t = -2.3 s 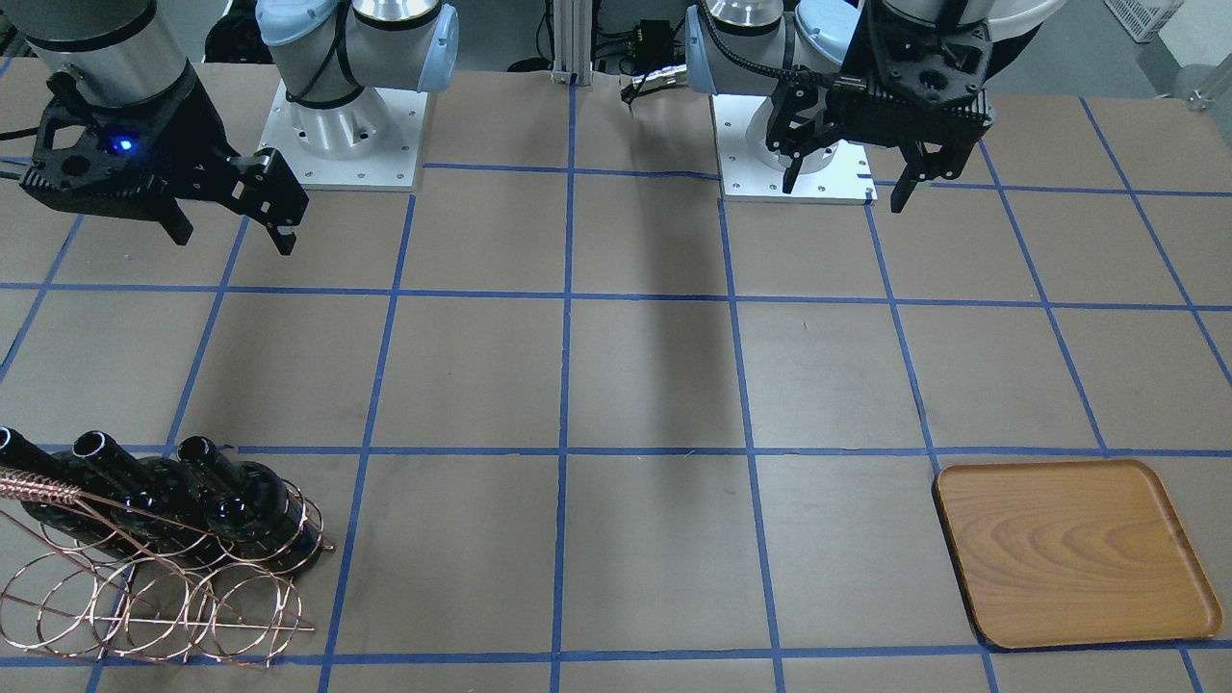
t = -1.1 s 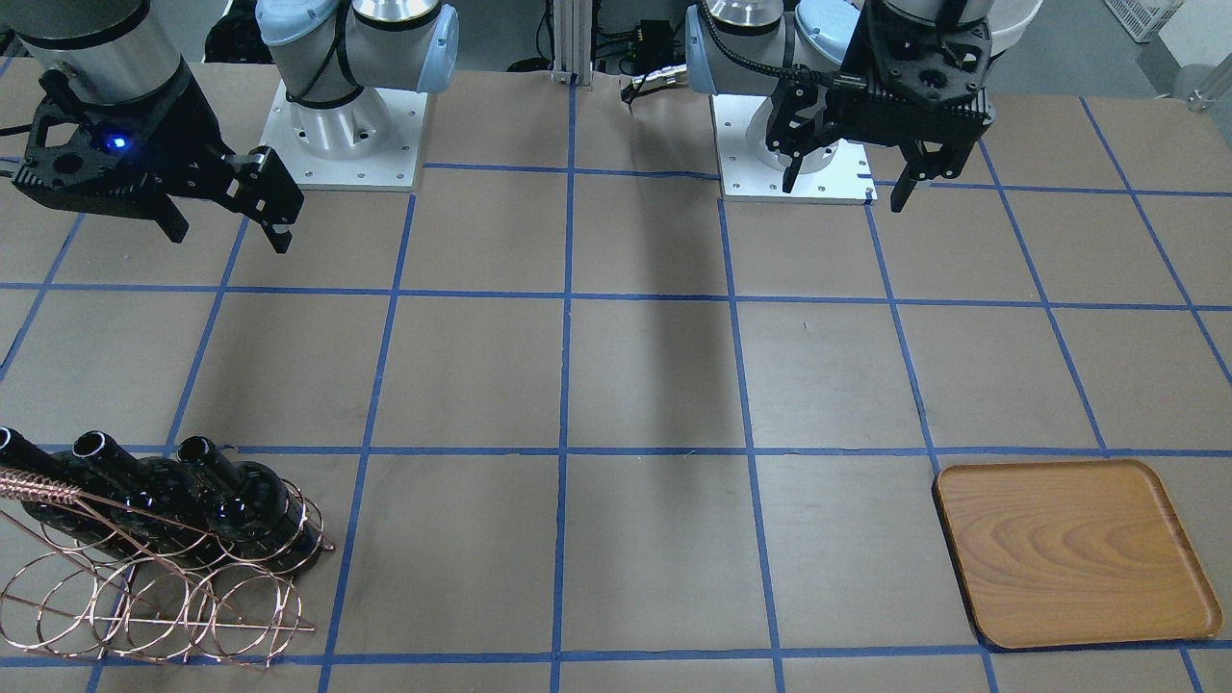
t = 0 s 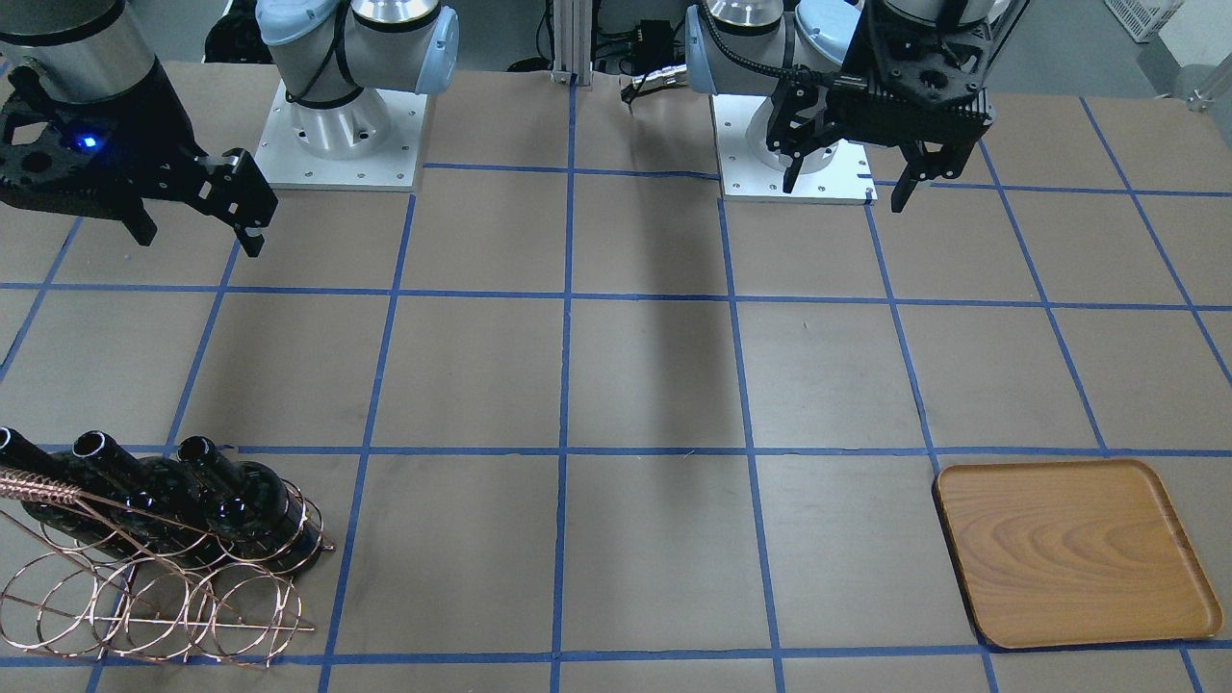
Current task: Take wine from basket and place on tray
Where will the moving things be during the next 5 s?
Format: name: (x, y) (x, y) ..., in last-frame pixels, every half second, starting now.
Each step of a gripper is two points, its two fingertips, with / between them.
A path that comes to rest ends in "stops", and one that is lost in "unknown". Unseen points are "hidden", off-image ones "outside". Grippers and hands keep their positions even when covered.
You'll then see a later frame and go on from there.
dark wine bottle: (160, 499) (160, 499) (160, 499) (160, 499) (160, 499) (160, 499) (160, 499) (160, 499) (154, 491) (140, 472) (179, 431)
robot's right gripper: (249, 240)/(147, 226) (185, 295)/(79, 285) (166, 376)/(66, 375) (149, 416)/(66, 418) (154, 440)/(80, 443) (154, 444)/(85, 446) (140, 447)/(100, 448) (133, 449)/(96, 450) (128, 439)/(91, 441) (97, 411)/(56, 412) (79, 319)/(36, 321)

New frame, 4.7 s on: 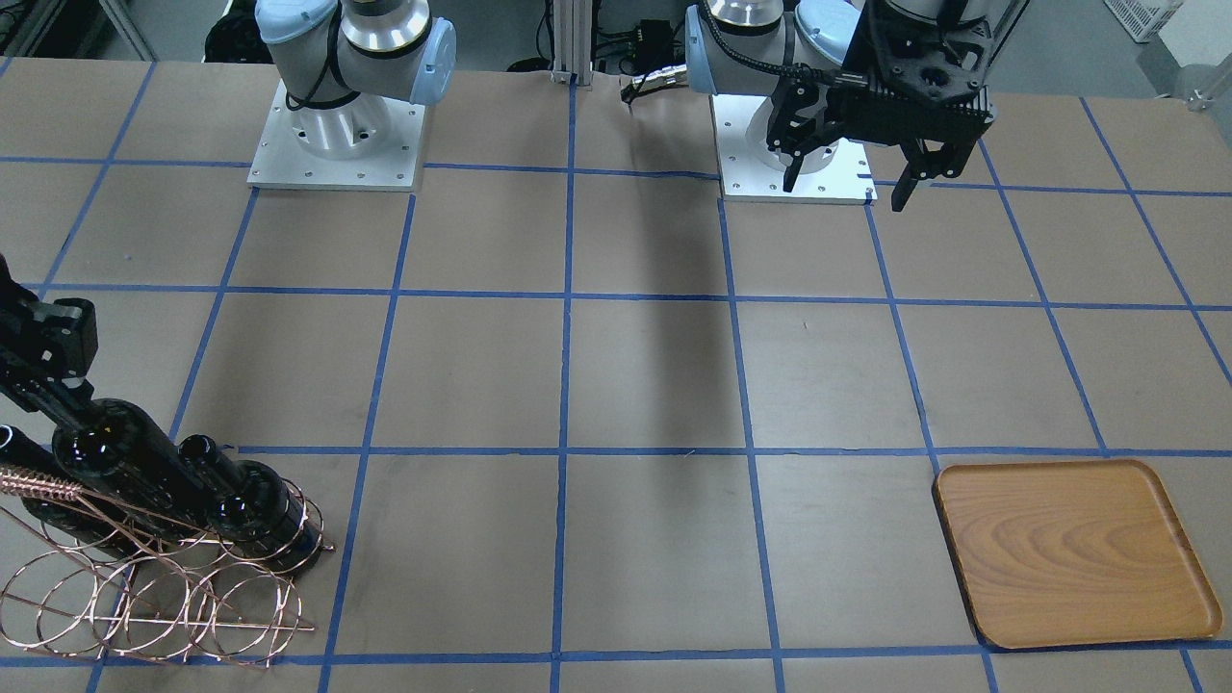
dark wine bottle: (135, 466) (200, 415) (266, 364) (393, 343) (541, 334) (626, 325) (643, 317) stops
robot's left gripper: (894, 195)/(793, 182) (894, 195)/(794, 182) (907, 190)/(806, 179) (957, 191)/(855, 185) (991, 196)/(890, 190) (1001, 195)/(899, 191) (1002, 194)/(900, 190) (1001, 193)/(899, 188) (993, 192)/(892, 187) (903, 197)/(805, 200) (783, 215)/(689, 226)
robot's right gripper: (88, 391)/(47, 393) (85, 289)/(41, 291) (212, 271)/(171, 272) (415, 283)/(378, 281) (588, 273)/(556, 270) (651, 251)/(622, 248) (657, 241)/(629, 238) (673, 237)/(613, 231) (640, 255)/(551, 246) (492, 317)/(391, 316) (365, 310)/(254, 307)

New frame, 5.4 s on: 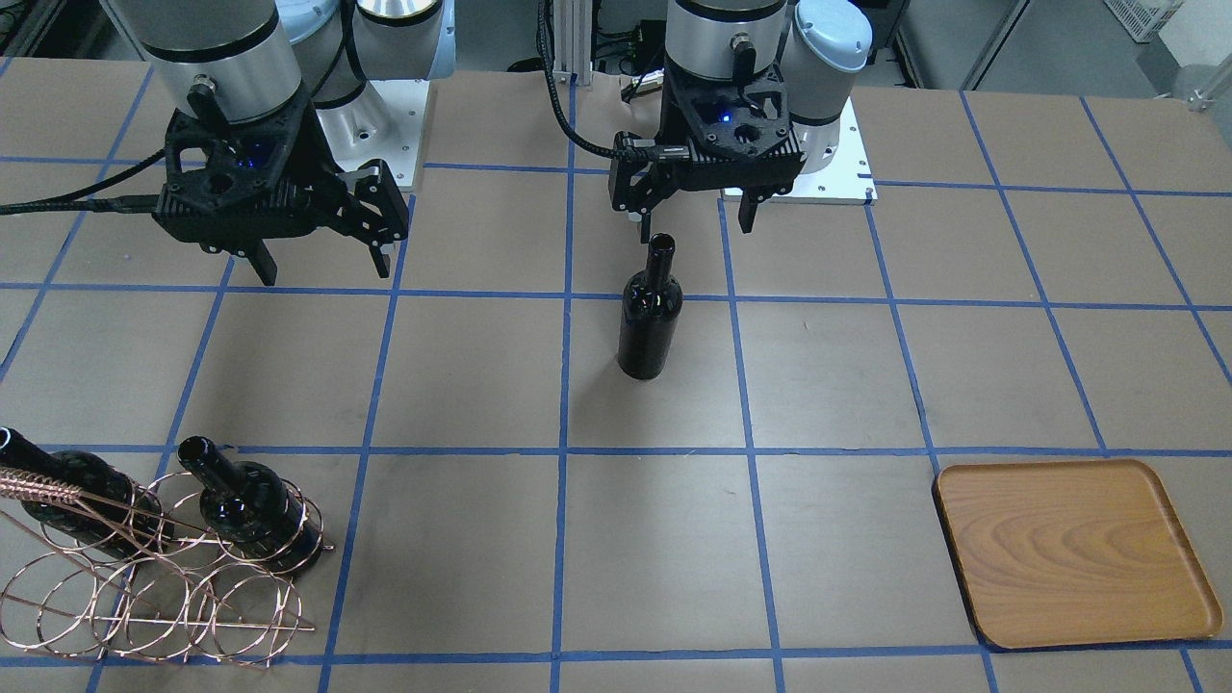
robot's left gripper: (745, 221)/(653, 236) (723, 232)/(631, 245) (705, 255)/(617, 266) (695, 278)/(610, 287) (692, 291)/(610, 299) (698, 286)/(617, 290) (701, 274)/(623, 277) (705, 249)/(628, 253) stops
robot's right gripper: (380, 268)/(275, 273) (379, 239)/(277, 249) (379, 235)/(276, 245) stops

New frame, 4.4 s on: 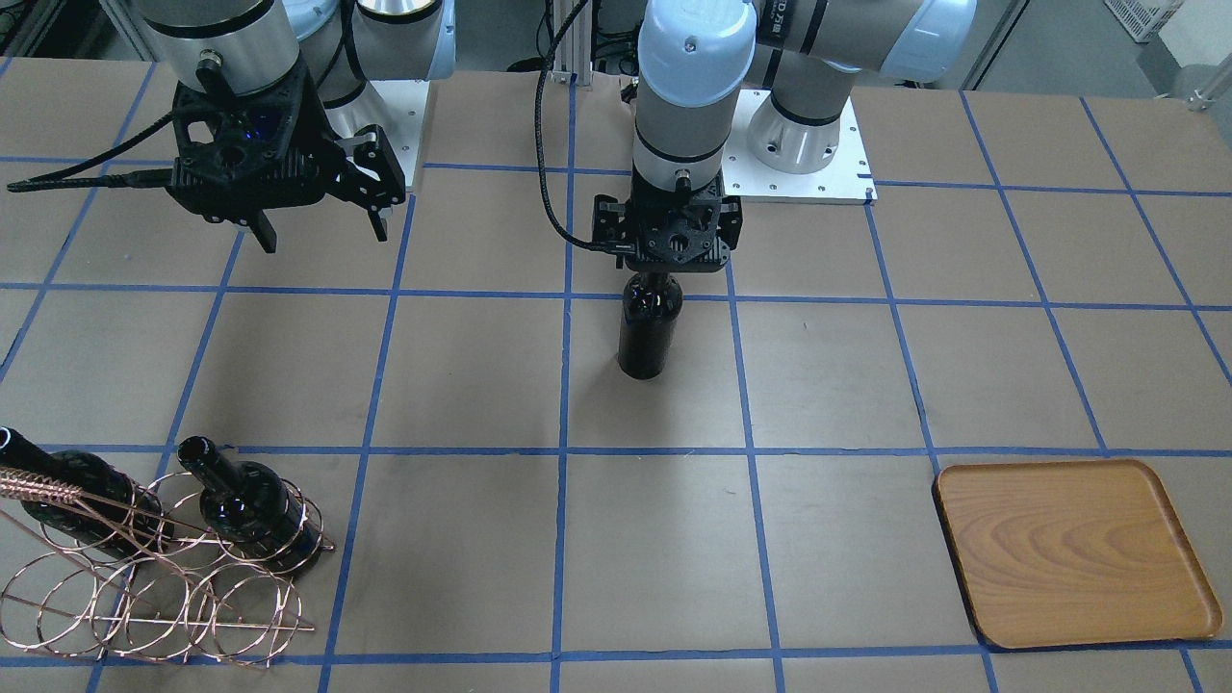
dark wine bottle: (649, 316) (649, 316) (649, 316) (649, 316) (649, 316) (659, 321) (740, 341) (863, 368) (985, 395) (1062, 425) (1096, 458)
robot's left gripper: (701, 247)/(627, 250) (701, 252)/(627, 256) (694, 255)/(633, 258) (688, 257)/(639, 259) (677, 258)/(650, 260) (685, 258)/(658, 259) (753, 267)/(724, 269) (895, 287)/(864, 287) (1067, 309)/(1033, 308) (1191, 361)/(1156, 357) outside/(1210, 403)

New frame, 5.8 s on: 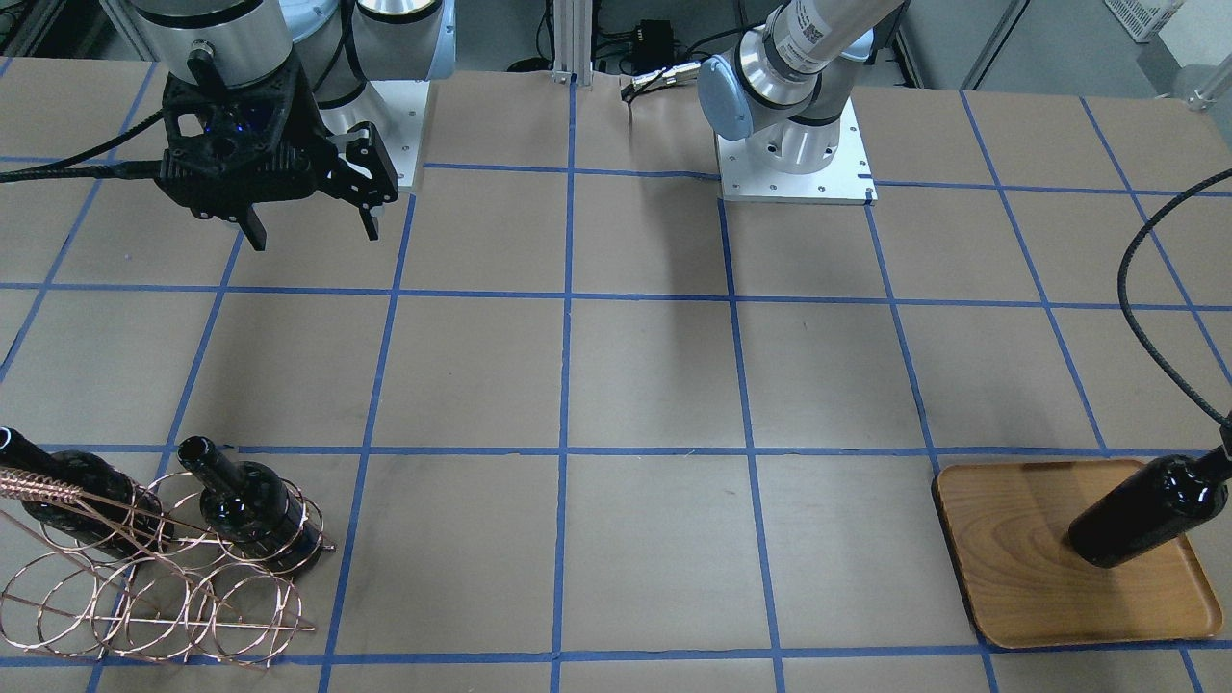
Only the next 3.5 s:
robot's left gripper: outside/(1222, 431) outside/(1220, 432) outside/(1211, 424) outside/(1192, 386) (1108, 324)/(1026, 310) (912, 255)/(829, 242) (835, 232)/(747, 218) (848, 224)/(745, 208)

